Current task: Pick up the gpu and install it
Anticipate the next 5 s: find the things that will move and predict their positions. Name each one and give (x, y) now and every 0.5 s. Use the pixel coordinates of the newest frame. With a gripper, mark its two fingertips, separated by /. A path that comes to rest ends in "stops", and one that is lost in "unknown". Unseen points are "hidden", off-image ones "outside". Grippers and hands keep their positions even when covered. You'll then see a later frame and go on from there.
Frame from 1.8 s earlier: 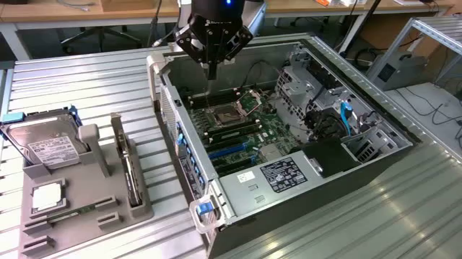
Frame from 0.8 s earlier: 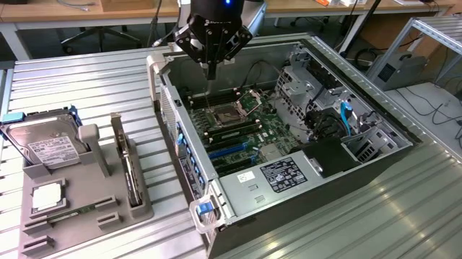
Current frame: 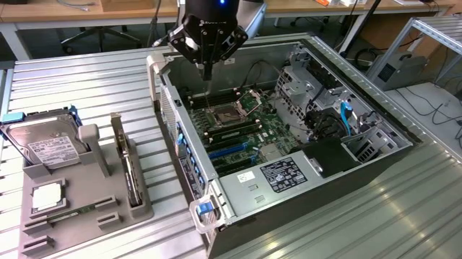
black two-finger gripper: (205, 80)/(209, 80) (197, 81)/(201, 81) (189, 83)/(193, 83) (181, 84)/(185, 84) (173, 85)/(177, 85) (163, 87)/(168, 87) (153, 89)/(158, 88) (144, 90)/(150, 90) (137, 91)/(143, 91) (130, 92)/(136, 92) (123, 94)/(128, 93)

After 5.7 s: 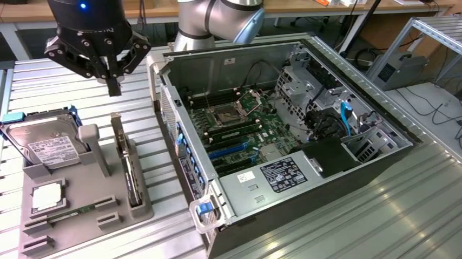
black two-finger gripper: (113, 96)/(118, 95) (108, 97)/(114, 96) (106, 97)/(113, 96) (106, 97)/(113, 96) (106, 99)/(113, 98) (107, 100)/(113, 100) (107, 103)/(114, 102) (108, 106)/(114, 106) (108, 110)/(115, 109) (109, 114)/(116, 113) (109, 117)/(116, 117)

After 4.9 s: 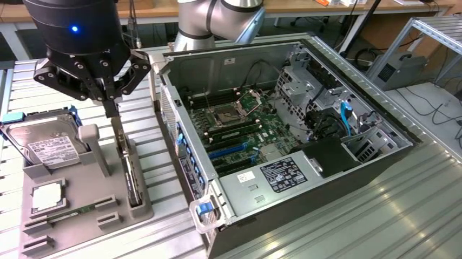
black two-finger gripper: (109, 117)/(116, 116) (109, 120)/(116, 119) (109, 123)/(116, 123) (109, 127)/(116, 126) (109, 129)/(116, 129) (109, 132)/(116, 131) (109, 135)/(116, 133) (109, 137)/(116, 135) (109, 137)/(116, 135) (109, 137)/(116, 135) (99, 138)/(126, 133)

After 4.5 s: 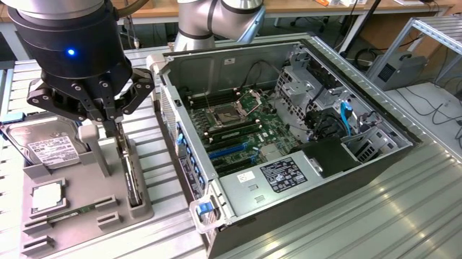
black two-finger gripper: (109, 137)/(116, 135) (99, 138)/(126, 133) (96, 139)/(130, 133) (96, 140)/(132, 134) (97, 144)/(133, 137) (98, 147)/(133, 140) (99, 149)/(134, 142) (99, 148)/(134, 141) stops

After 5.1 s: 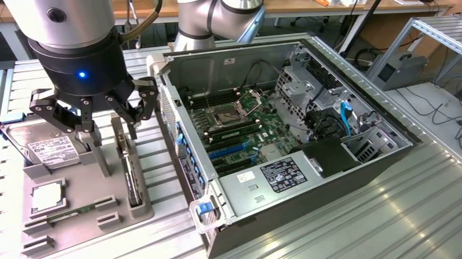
black two-finger gripper: (99, 145)/(134, 139) (100, 148)/(134, 141) (101, 150)/(135, 144) (102, 152)/(135, 146) (103, 154)/(136, 147) (103, 155)/(136, 149) (104, 157)/(136, 150) (105, 160)/(137, 153) (106, 162)/(138, 155) (108, 165)/(139, 158) (109, 166)/(139, 160)

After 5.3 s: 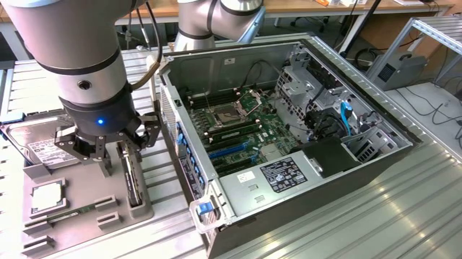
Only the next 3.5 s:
black two-finger gripper: (109, 167)/(139, 161) (109, 167)/(139, 161) (110, 169)/(140, 163) (112, 174)/(141, 167) (114, 178)/(141, 172) (118, 179)/(139, 174) (121, 178)/(137, 175) (122, 178)/(135, 175)

